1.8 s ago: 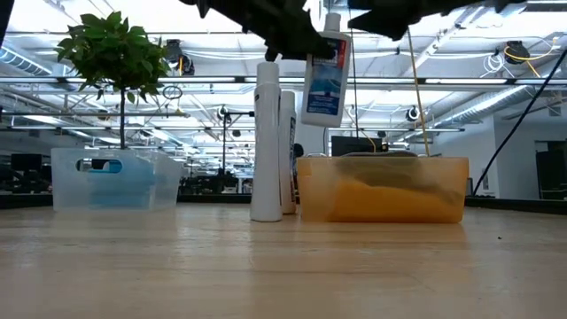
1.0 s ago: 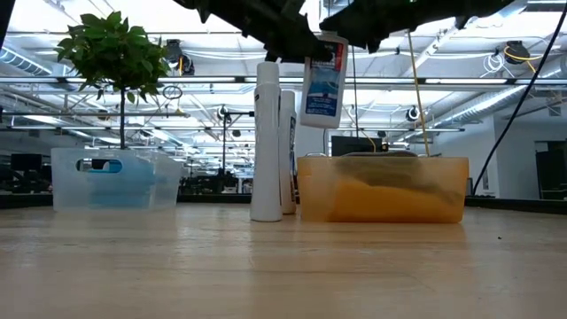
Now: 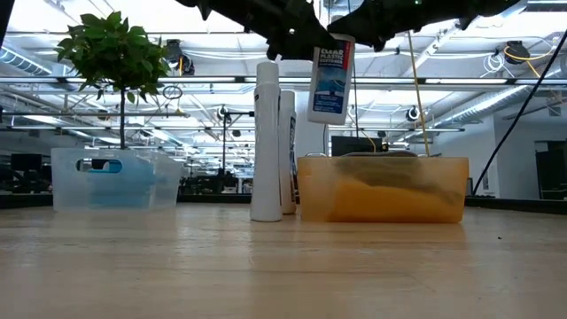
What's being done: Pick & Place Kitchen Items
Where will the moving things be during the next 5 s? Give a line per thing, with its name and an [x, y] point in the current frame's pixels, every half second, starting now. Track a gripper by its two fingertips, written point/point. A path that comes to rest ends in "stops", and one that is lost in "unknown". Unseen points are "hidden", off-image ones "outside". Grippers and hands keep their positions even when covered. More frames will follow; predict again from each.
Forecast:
white plastic cleaner bottle: [332, 74] [356, 92] [380, 129] [387, 159] [390, 172] stops
white plastic cleaner bottle: [287, 154] [287, 154] [287, 154] [287, 154] [287, 154] [287, 154] [287, 154] [287, 154] [287, 154] [287, 154] [288, 138]
robot's left gripper: [326, 56]/[337, 44] [320, 60]/[333, 50] [320, 60]/[333, 50] [320, 60]/[333, 50] [320, 60]/[333, 50] [313, 55]/[326, 43] [303, 57]/[305, 41] [291, 93]/[294, 81] [290, 107]/[289, 97] [295, 109]/[294, 99] [294, 101]/[295, 96]
robot's right gripper: [337, 31]/[339, 35] [355, 56]/[358, 59] [378, 96]/[382, 97] [387, 126]/[392, 127] [388, 137]/[393, 138] [386, 127]/[396, 129] [380, 95]/[391, 100] [373, 83]/[381, 88] stops

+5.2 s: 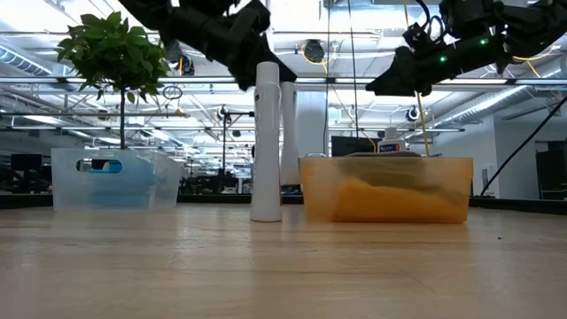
white plastic cleaner bottle: [289, 128] [296, 89] [299, 82] [303, 81] [314, 81] [322, 86] [331, 60] [334, 31] [330, 25] [326, 28] [322, 35]
robot's left gripper: [293, 84]/[295, 78] [291, 51]/[296, 45] [289, 46]/[295, 40] [292, 43]/[298, 37] [293, 43]/[307, 26] [290, 31]/[300, 8] [295, 35]/[303, 17] [317, 20]/[324, 1] [321, 17]/outside [323, 10]/[324, 7] [320, 21]/[320, 19]
robot's right gripper: [373, 85]/[380, 90] [343, 72]/[346, 79] [311, 79]/[320, 83] [308, 81]/[314, 82] [315, 74]/[316, 75] [330, 82]/[330, 83] [334, 65]/[334, 66] [344, 22]/[344, 23] [334, 18]/[334, 19] [335, 22]/[335, 25] [356, 21]/[354, 35]

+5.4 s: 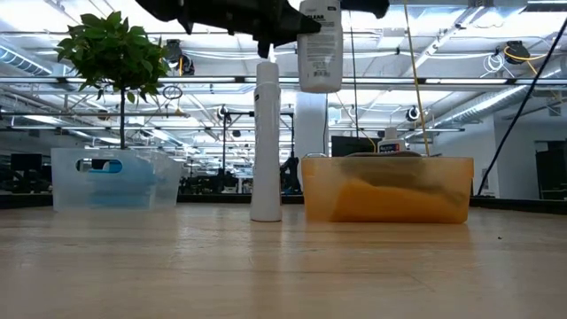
white plastic cleaner bottle: [320, 40] [323, 46] [326, 52] [329, 58] [345, 93] [363, 147] [365, 169] [364, 172] stops
robot's left gripper: [318, 30]/[319, 27] [316, 36]/[317, 33] [316, 38]/[317, 35] [306, 42]/[313, 31] [302, 47]/[313, 32] [302, 47]/[313, 33] [302, 48]/[314, 33] [301, 53]/[312, 38] [299, 43]/[307, 25] [289, 31]/[290, 9] [240, 85]/[236, 64]
robot's right gripper: outside/[344, 9] [323, 2]/[323, 17] [322, 5]/[322, 10] [336, 13]/[336, 17] [346, 53]/[348, 55] [368, 111]/[371, 112] [366, 133]/[370, 133] [363, 134]/[371, 135] [364, 113]/[374, 115] [357, 92]/[366, 95] [353, 88]/[361, 92]

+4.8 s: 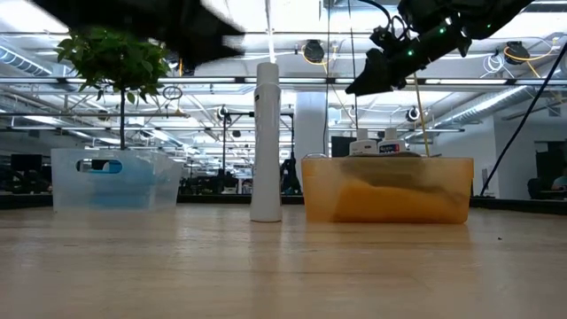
white plastic cleaner bottle: [267, 144] [270, 144] [218, 170] [152, 202] [152, 202] [155, 201] [157, 198] [168, 184] [273, 73] [310, 54] [326, 79]
robot's left gripper: [246, 52]/[245, 32] [252, 135]/[248, 125] [269, 137]/[262, 127] [265, 139]/[258, 125] [186, 169]/[174, 163] [175, 193]/[157, 206] [174, 211]/[166, 229] [187, 203]/[185, 208] [293, 79]/[296, 77] [329, 58]/[332, 53] [346, 78]/[348, 73]
robot's right gripper: [354, 90]/[362, 93] [351, 86]/[358, 90] [349, 85]/[356, 89] [349, 85]/[356, 89] [349, 85]/[356, 89] [349, 85]/[356, 89] [349, 84]/[356, 88] [349, 84]/[355, 88] [348, 74]/[353, 80] [364, 16]/[364, 29] [359, 27]/[356, 42]

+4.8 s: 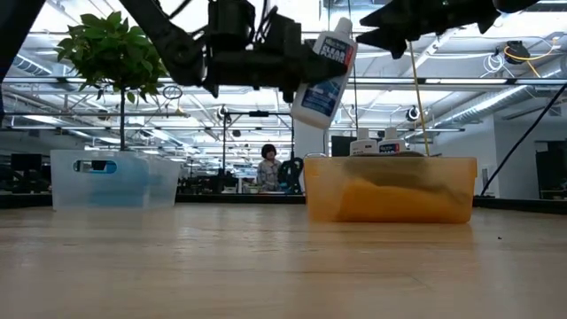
white plastic cleaner bottle: [325, 76] [328, 82] [333, 79] [337, 76] [342, 73] [350, 77] [363, 95] [371, 115] [373, 143] [376, 163] [378, 170]
robot's left gripper: [344, 70]/[347, 64] [346, 80]/[349, 73] [346, 80]/[349, 74] [344, 85]/[351, 73] [286, 42]/[295, 16] [243, 38]/[244, 15] [207, 48]/[207, 26] [177, 93]/[182, 76] [170, 108]/[176, 93] stops
robot's right gripper: [364, 23]/[362, 38] [352, 23]/[346, 40] [344, 28]/[342, 37] [345, 35]/[344, 41] [356, 24]/[355, 30] [358, 37]/[359, 40] [365, 57]/[367, 60] [370, 79]/[372, 81] [365, 104]/[367, 106] [376, 127]/[379, 128] [376, 121]/[382, 124]

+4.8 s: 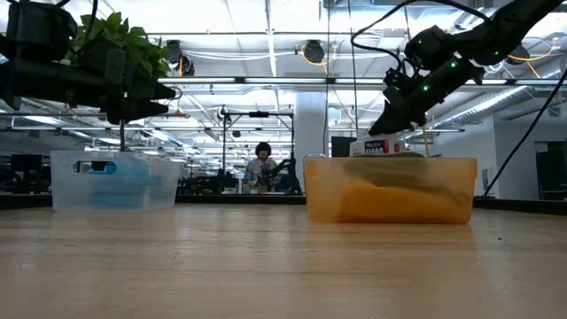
robot's right gripper: [376, 129]/[380, 131] [391, 88]/[398, 94] [417, 88]/[425, 94] [435, 92]/[442, 98] [435, 106]/[442, 111] [435, 115]/[442, 119] [434, 110]/[440, 116] [433, 87]/[429, 96] stops

